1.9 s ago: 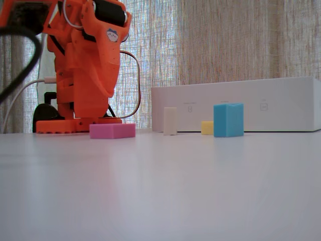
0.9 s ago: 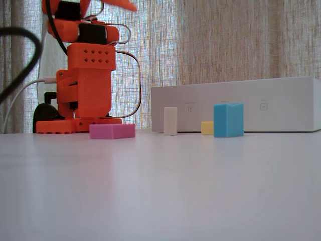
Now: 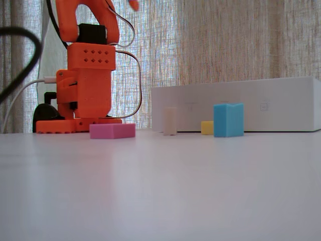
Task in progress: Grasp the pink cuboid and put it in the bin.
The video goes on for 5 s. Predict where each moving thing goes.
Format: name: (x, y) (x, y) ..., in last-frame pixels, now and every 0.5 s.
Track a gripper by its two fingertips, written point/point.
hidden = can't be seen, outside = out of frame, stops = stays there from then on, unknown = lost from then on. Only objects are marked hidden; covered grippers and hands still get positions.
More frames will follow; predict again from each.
pink cuboid: (112, 131) (112, 131) (112, 131) (115, 131) (146, 113) (183, 90) (220, 67) hidden hidden hidden hidden
orange gripper: (99, 23)/(136, 10) (97, 75)/(155, 64) (95, 121)/(155, 115) (100, 134)/(146, 135) (132, 119)/(169, 115) (170, 99)/(199, 88) (208, 79)/(230, 60) (211, 79)/(248, 58) outside (131, 72)/(151, 34) (126, 84)/(135, 69)

